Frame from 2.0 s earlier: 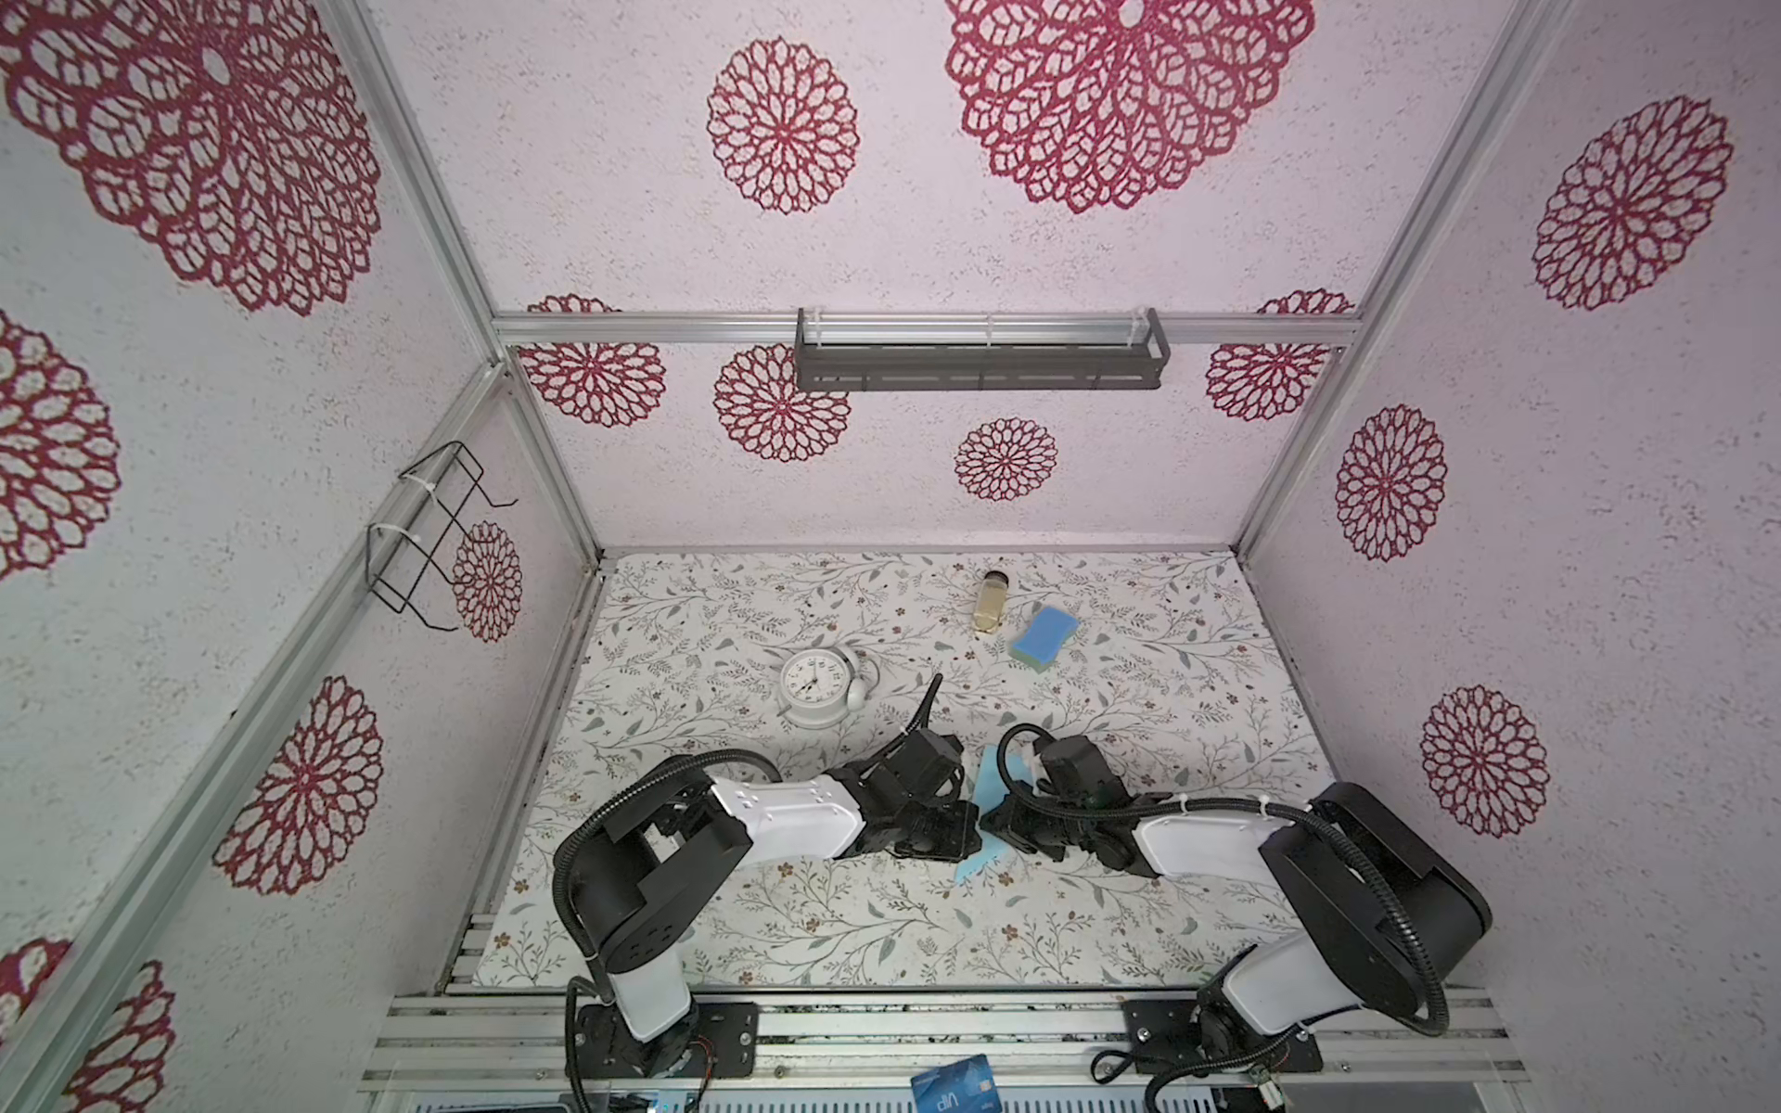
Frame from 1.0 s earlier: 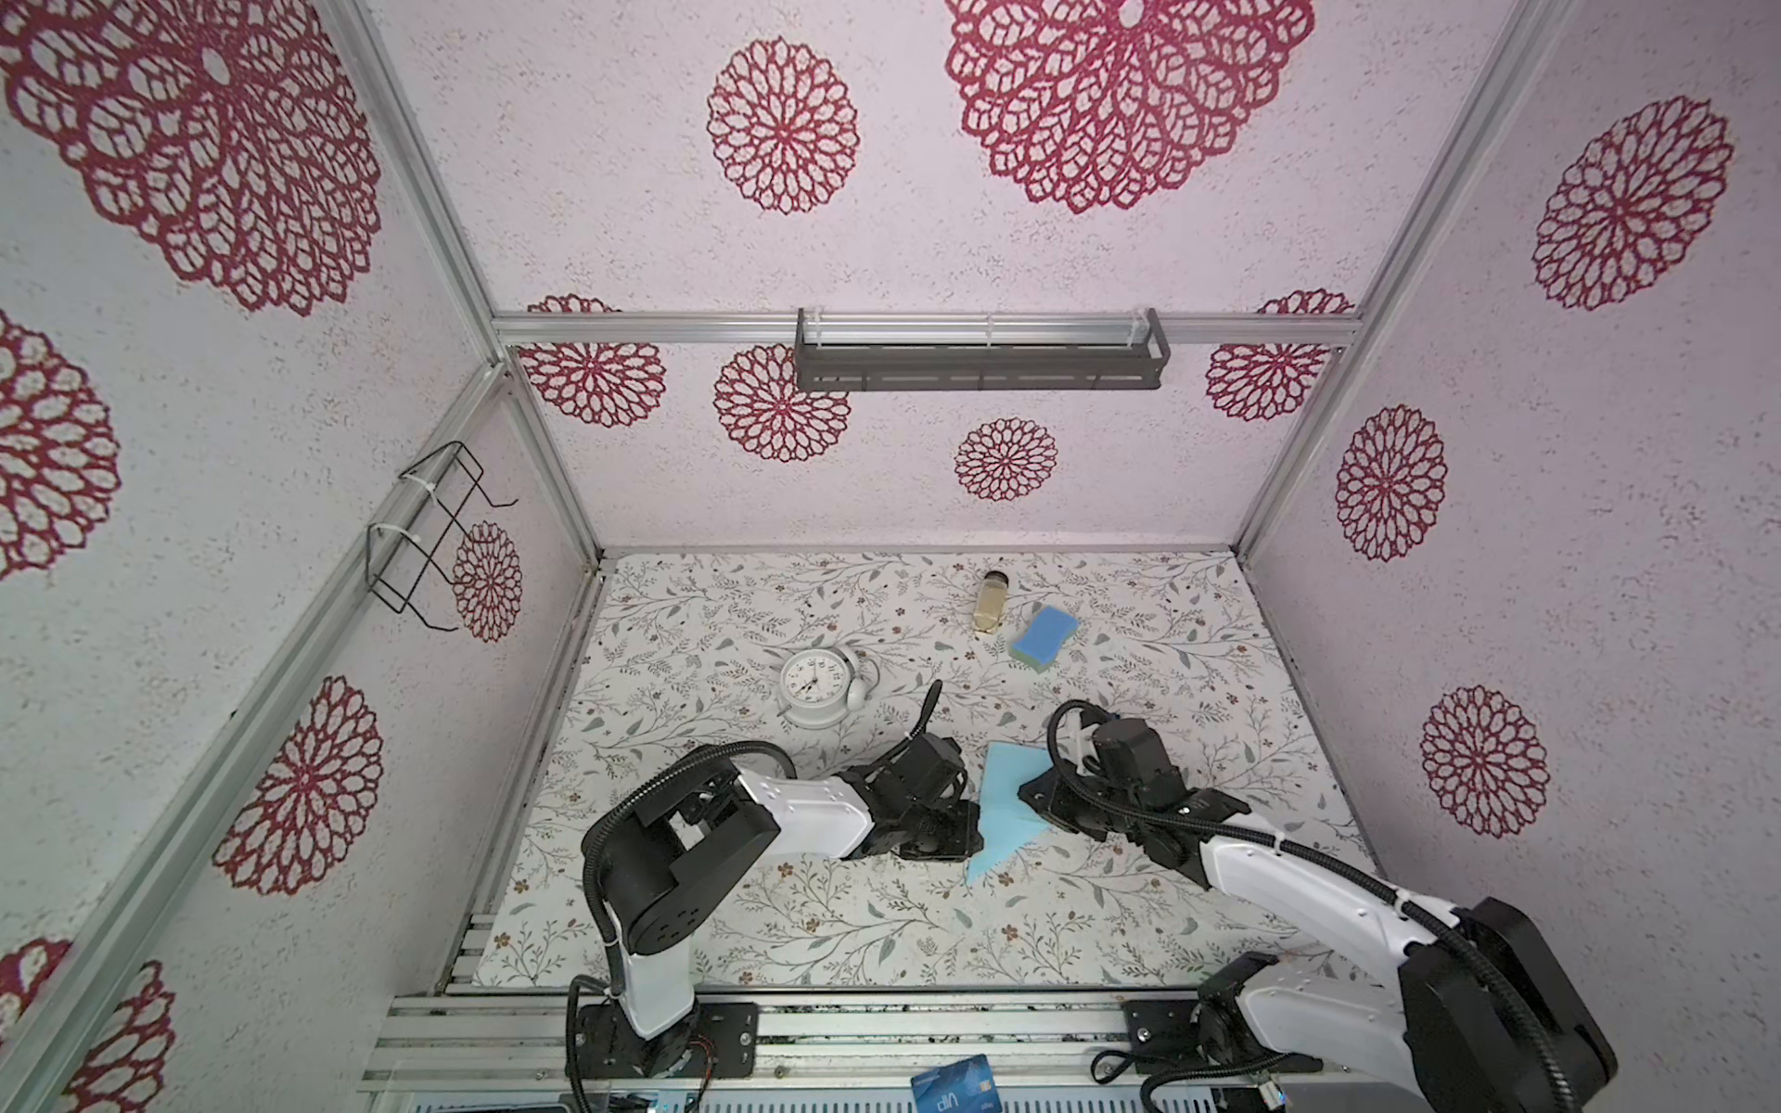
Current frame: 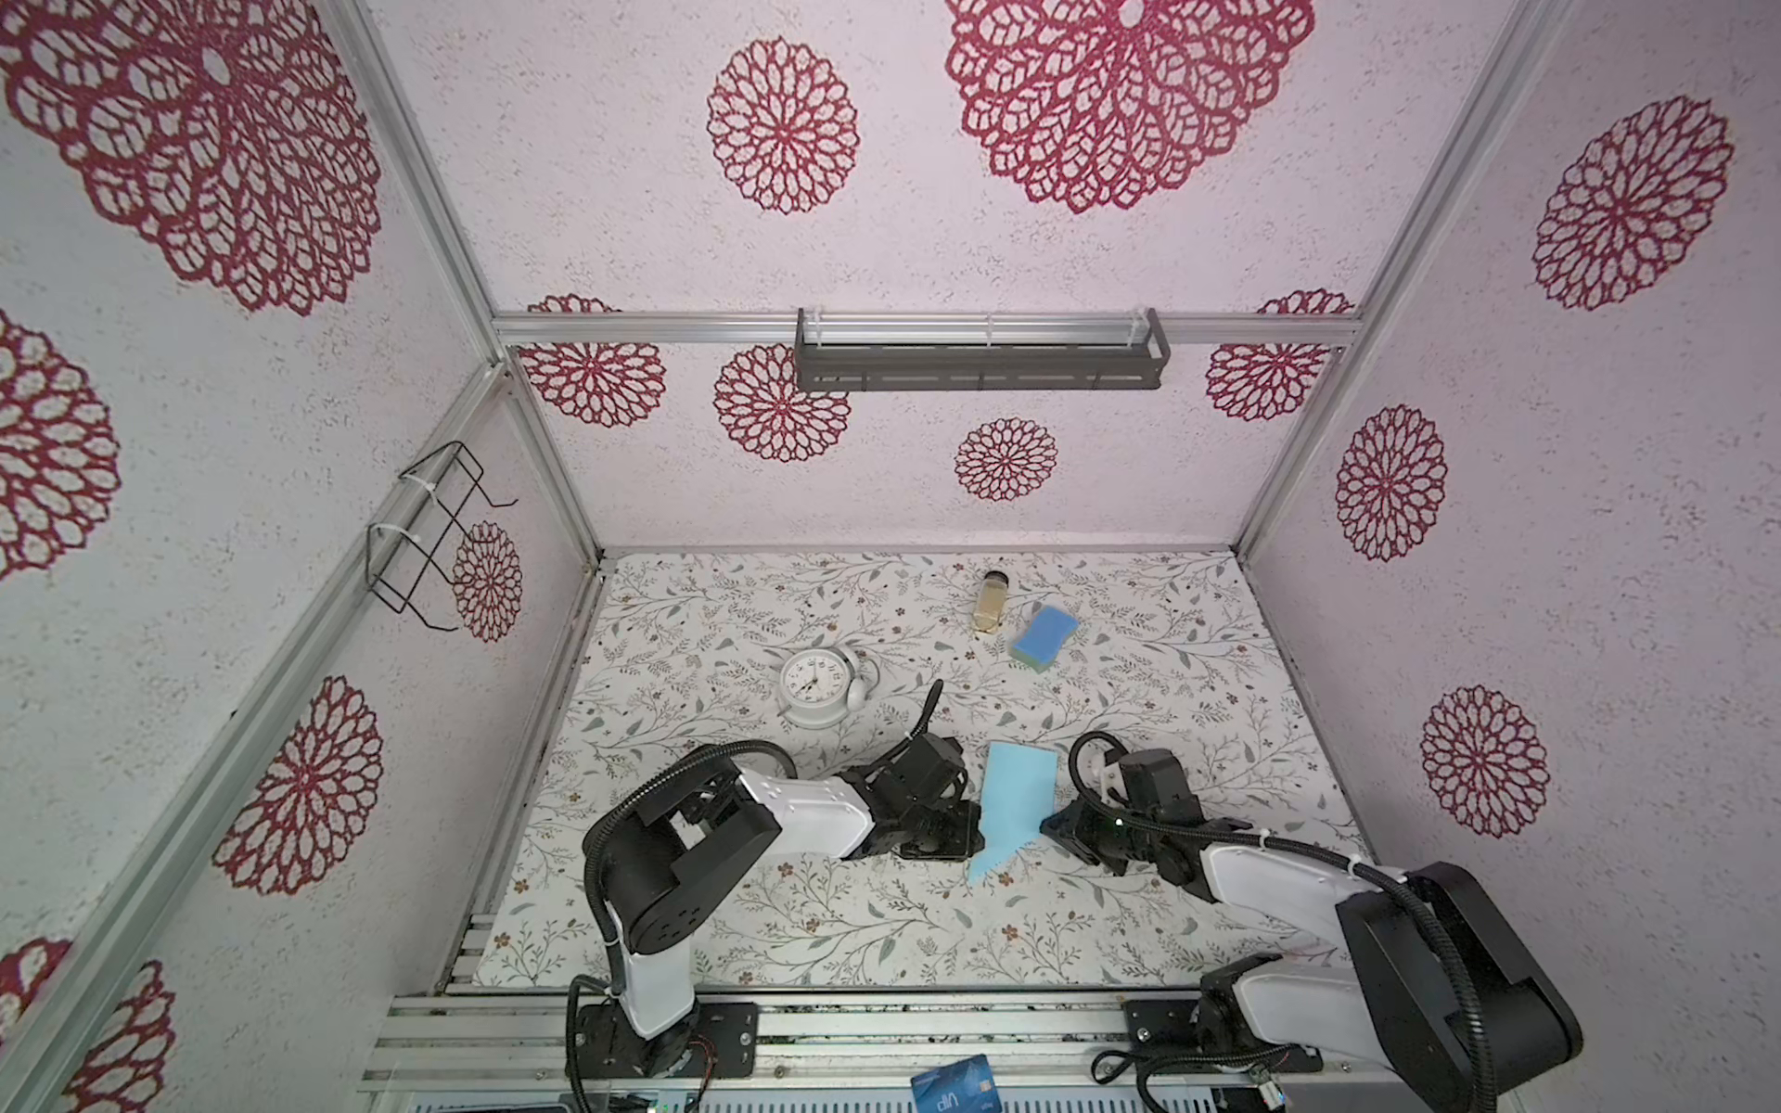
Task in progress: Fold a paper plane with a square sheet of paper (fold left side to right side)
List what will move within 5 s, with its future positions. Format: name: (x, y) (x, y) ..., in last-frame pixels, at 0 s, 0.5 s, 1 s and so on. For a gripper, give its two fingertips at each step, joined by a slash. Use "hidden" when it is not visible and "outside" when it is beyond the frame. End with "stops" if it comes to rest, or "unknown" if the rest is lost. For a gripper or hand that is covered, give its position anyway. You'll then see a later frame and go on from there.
light blue folded paper: (1013, 801) (1011, 798) (1009, 795) (1007, 793) (1004, 794) (993, 798) (984, 802) stops
robot's left gripper: (980, 846)/(981, 846) (974, 823)/(1000, 828) (985, 844)/(1020, 862) (980, 835)/(1012, 852) (992, 840)/(994, 841) (979, 841)/(980, 842) (982, 860)/(984, 860) stops
robot's right gripper: (1042, 825)/(1045, 828) (1045, 816)/(1046, 817) (1033, 799)/(1034, 800) (1031, 803)/(1032, 804) (1024, 794)/(1037, 805) (1025, 699)/(1052, 724) (1013, 659)/(1032, 685) (1014, 686)/(1029, 710) (1035, 783)/(1050, 799) (1038, 819)/(1054, 832) (1040, 820)/(1057, 828)

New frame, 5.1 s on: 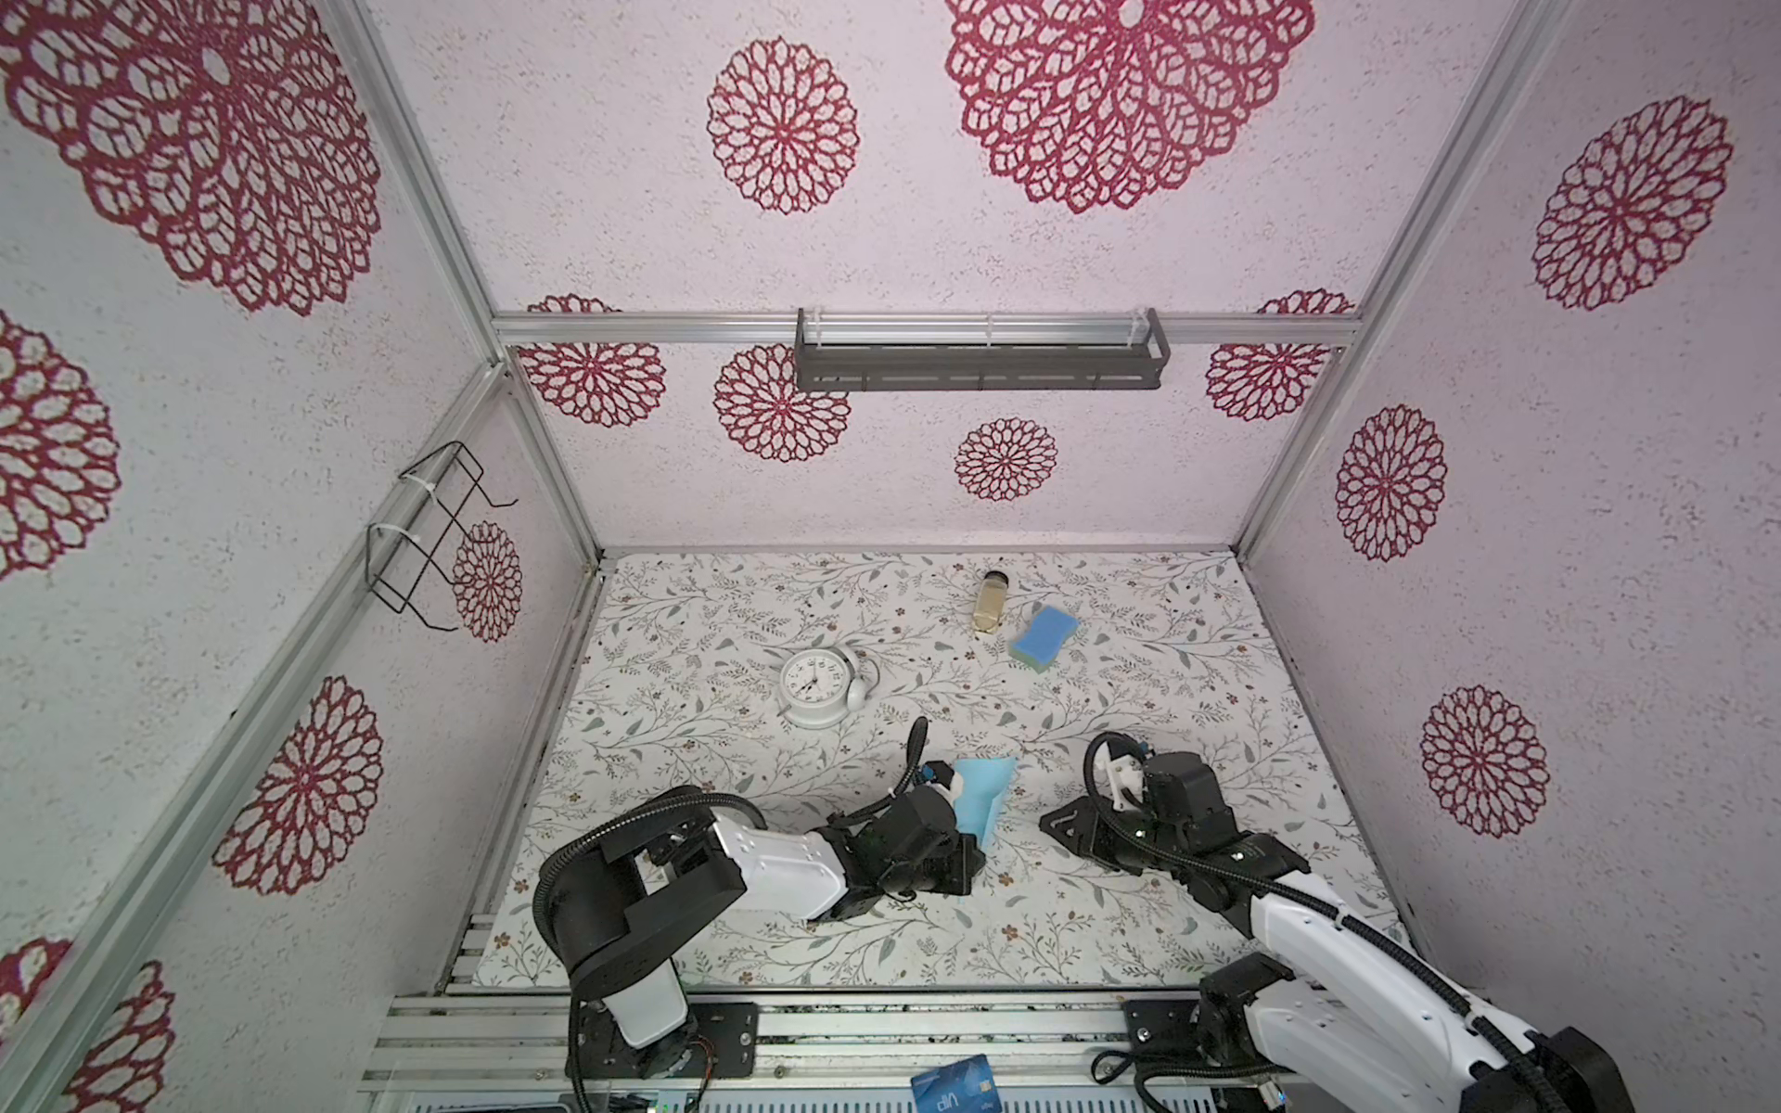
robot's left gripper: (981, 861)/(982, 861) (983, 862)/(984, 862) (975, 864)/(976, 863) (974, 865)/(975, 865) (962, 857)/(978, 853) (944, 829)/(982, 835) (937, 857)/(979, 873) stops
robot's right gripper: (1041, 822)/(1055, 829) (1027, 822)/(1034, 825) (994, 815)/(995, 816) (978, 812)/(979, 812) (975, 814)/(976, 814) (972, 810)/(973, 811) (971, 811)/(972, 811) (971, 812)/(972, 812) (971, 811)/(972, 812) (975, 798)/(975, 799) (975, 818)/(976, 819)

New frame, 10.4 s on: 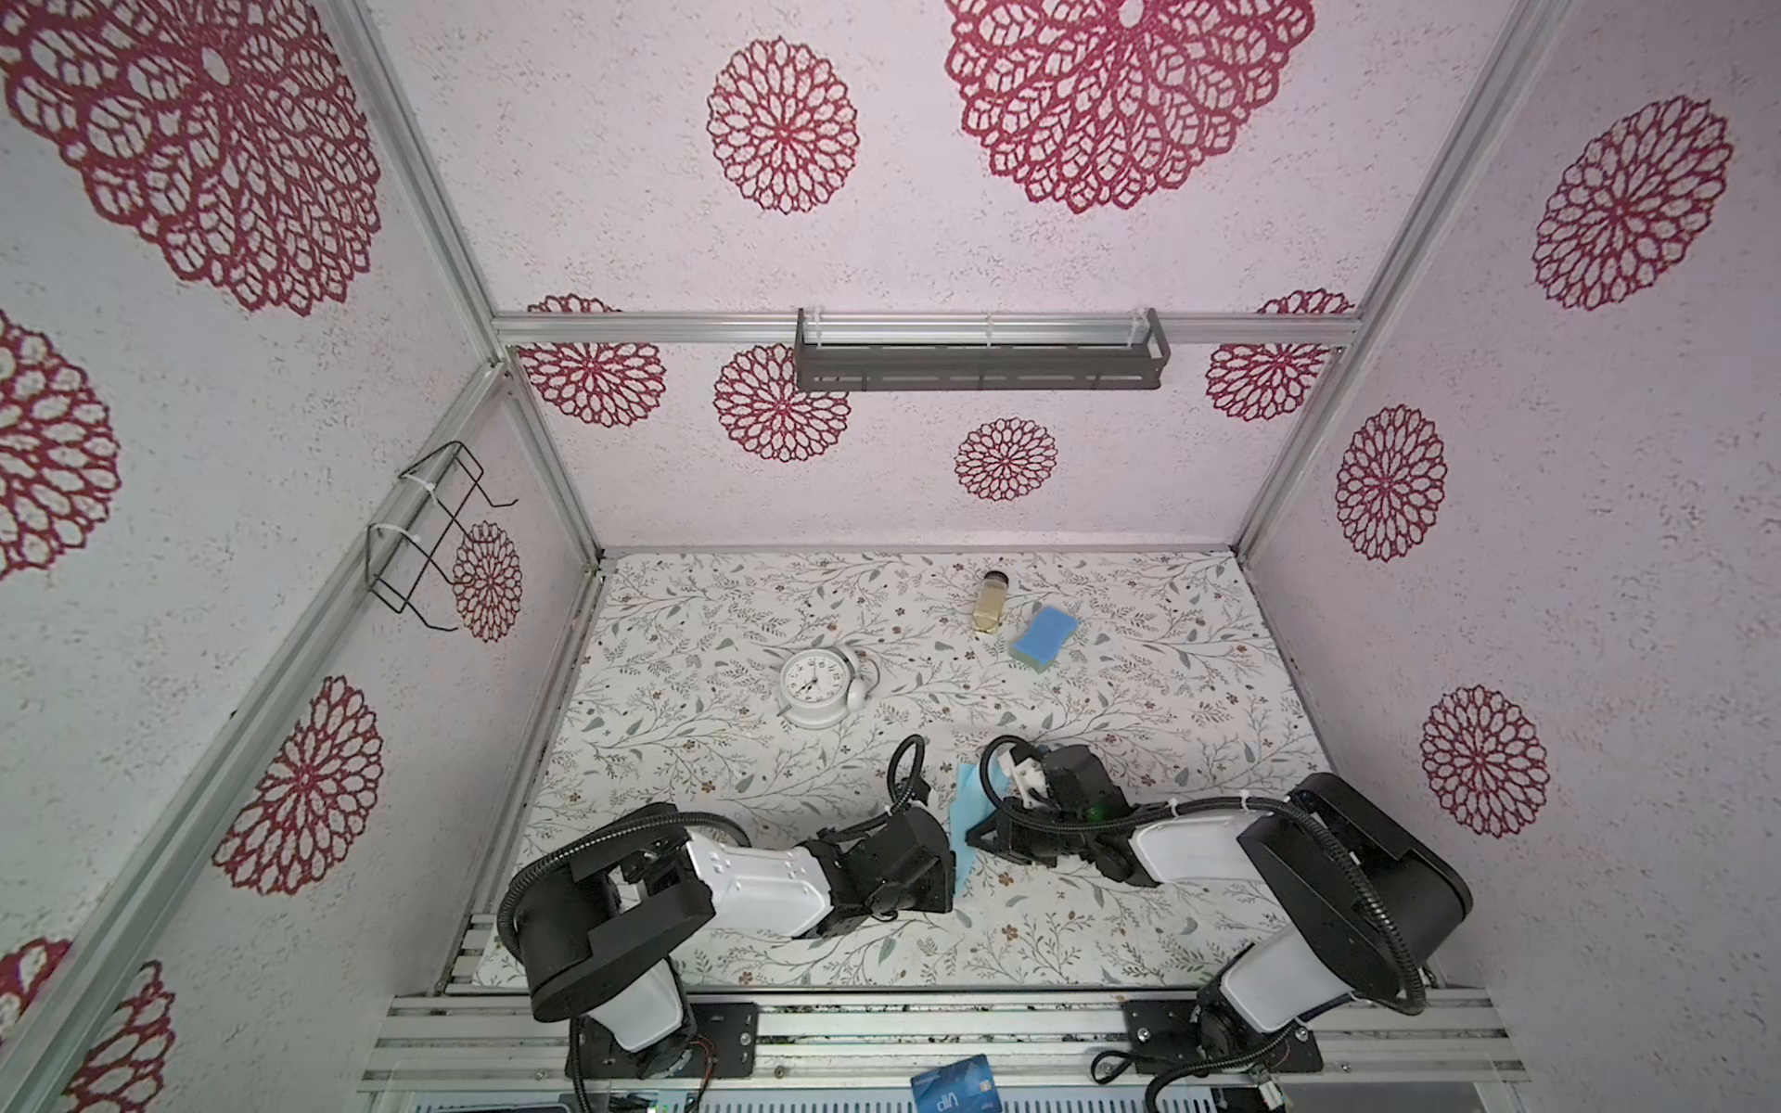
light blue folded paper: (971, 815) (971, 815) (971, 815) (968, 815) (970, 817) (981, 817) (1005, 816) (1021, 819) stops
robot's left gripper: (951, 877)/(953, 877) (969, 859)/(971, 859) (962, 873)/(963, 873) (967, 883)/(968, 883) (956, 915)/(957, 915) (932, 878)/(933, 878) (982, 861)/(983, 861) (993, 864)/(994, 864) stops
robot's right gripper: (968, 839)/(970, 839) (968, 839)/(970, 839) (968, 839)/(970, 839) (968, 839)/(970, 839) (969, 839)/(970, 840) (980, 833)/(981, 834) (998, 836)/(999, 837) stops

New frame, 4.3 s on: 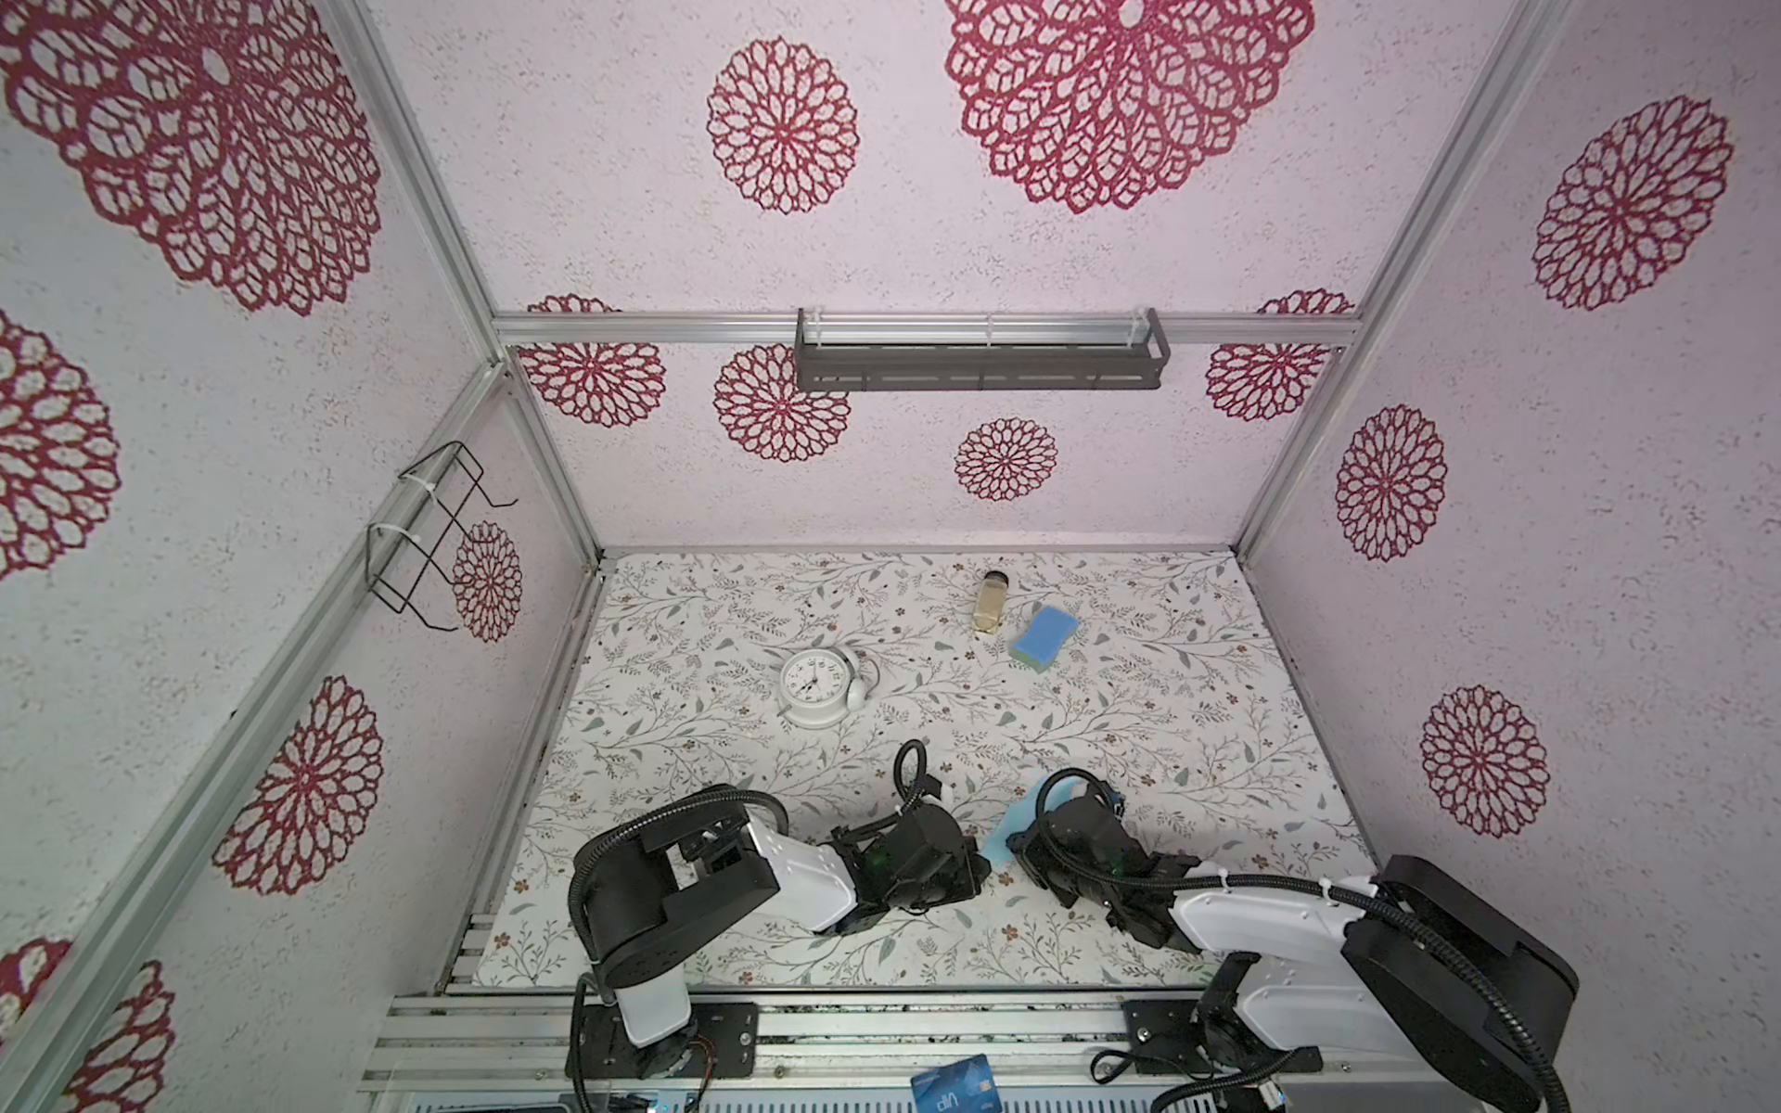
robot's left gripper: (986, 870)/(988, 869) (987, 873)/(988, 873) (988, 876)/(990, 875) (986, 878)/(987, 878) (984, 804)/(987, 803) (1003, 816)/(1004, 816) (1006, 825)/(1007, 825) (1004, 830)/(1005, 830) (1003, 831)/(1004, 831) (993, 805)/(994, 805) (1019, 815)/(1021, 815)
robot's right gripper: (1010, 840)/(1012, 841) (1006, 818)/(1007, 819) (994, 849)/(995, 850) (1005, 813)/(1006, 814) (1039, 880)/(1041, 880) (1024, 866)/(1025, 866) (1015, 849)/(1016, 850) (1015, 842)/(1016, 843) (1020, 854)/(1021, 854) (1046, 865)/(1048, 865) (1052, 866)/(1054, 866)

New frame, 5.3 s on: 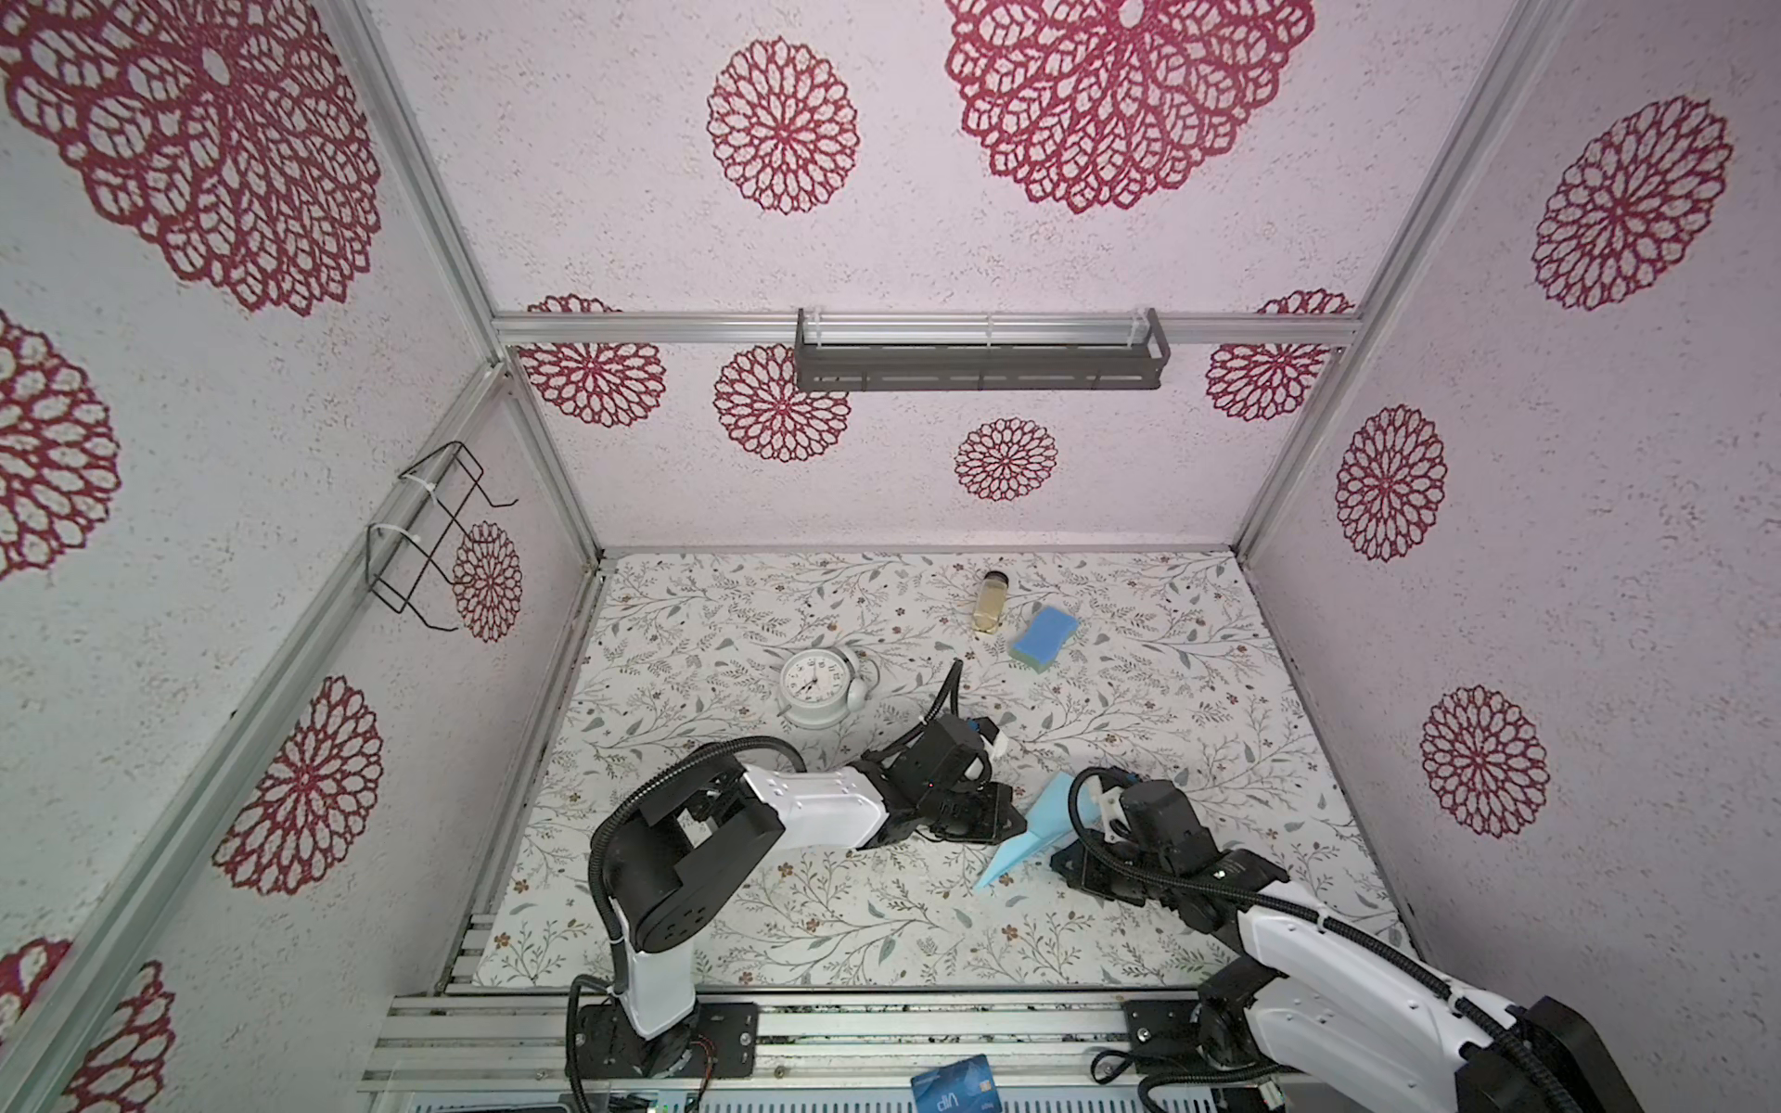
robot's left gripper: (1025, 829)/(1026, 829) (1021, 849)/(1023, 849) (1025, 854)/(1026, 854) (1025, 854)/(1026, 854) (1025, 855)/(1026, 855) (1025, 855)/(1026, 855) (1017, 847)/(1029, 847) (998, 821)/(1023, 821) (996, 859)/(1024, 864) stops
robot's right gripper: (1053, 863)/(1054, 863) (1045, 855)/(1046, 855) (1038, 850)/(1039, 851) (1036, 847)/(1037, 847) (1037, 833)/(1039, 833) stops

